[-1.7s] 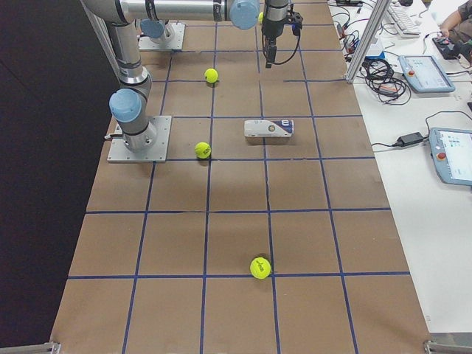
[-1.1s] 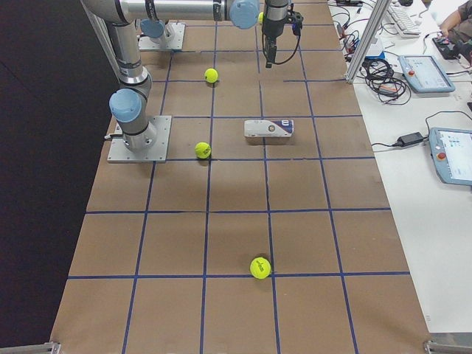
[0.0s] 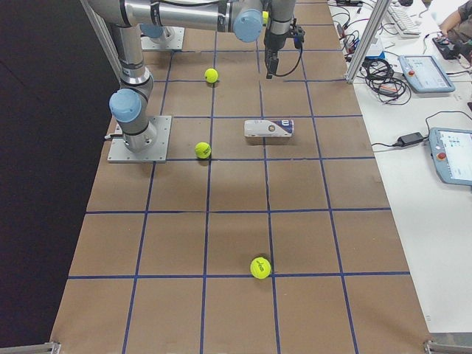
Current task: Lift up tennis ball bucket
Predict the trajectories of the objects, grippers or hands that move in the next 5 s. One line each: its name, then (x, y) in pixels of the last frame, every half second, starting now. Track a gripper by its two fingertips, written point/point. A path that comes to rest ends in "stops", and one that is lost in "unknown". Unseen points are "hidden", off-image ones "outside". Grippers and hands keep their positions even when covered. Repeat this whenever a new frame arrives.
white tennis ball can: (269, 128) (269, 128) (269, 128) (269, 128) (269, 128) (273, 121) (276, 113) (282, 96) (288, 80) (290, 76) (290, 77)
robot's right gripper: (267, 62)/(269, 77) (270, 86)/(272, 101) (272, 108)/(273, 123) (273, 116)/(275, 132) (274, 121)/(275, 136) (274, 123)/(276, 133) (279, 108)/(283, 118) (283, 83)/(292, 90) (285, 69)/(296, 71) stops

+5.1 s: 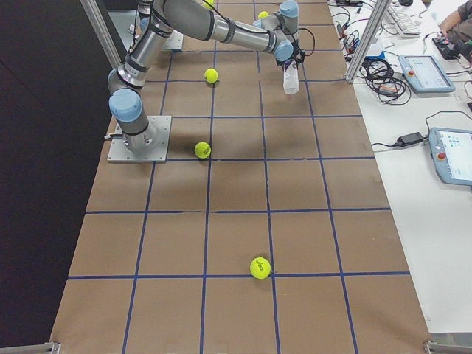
white tennis ball can: (291, 77) (290, 77) (289, 78) (288, 78) (288, 78) (288, 78) (289, 78) (290, 78) (293, 67) (294, 49) (294, 31)
robot's left gripper: outside outside outside (272, 12)/(277, 15) (280, 31)/(285, 32) (283, 51)/(289, 49) (283, 61)/(288, 57) (285, 63)/(289, 59) (291, 49)/(291, 49) (296, 24)/(296, 23) (295, 9)/(296, 9)
robot's right gripper: (283, 70)/(294, 69) (278, 71)/(295, 69) (287, 58)/(305, 56) (290, 49)/(307, 54) (271, 54)/(279, 67) (262, 58)/(267, 73) (264, 56)/(264, 70) (265, 53)/(263, 67) (266, 52)/(265, 65) (268, 53)/(267, 67) (269, 55)/(267, 69)

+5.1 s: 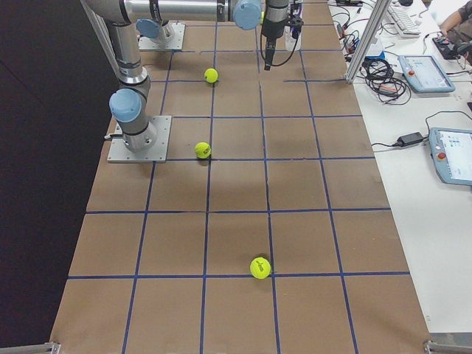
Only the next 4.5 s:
white tennis ball can: (294, 28) (292, 34) (290, 41) (288, 43) stops
robot's left gripper: (293, 10)/(294, 10) (290, 23)/(290, 24) (288, 32)/(288, 33) (286, 33)/(286, 34) (286, 25)/(284, 29) outside/(271, 1) outside outside outside outside

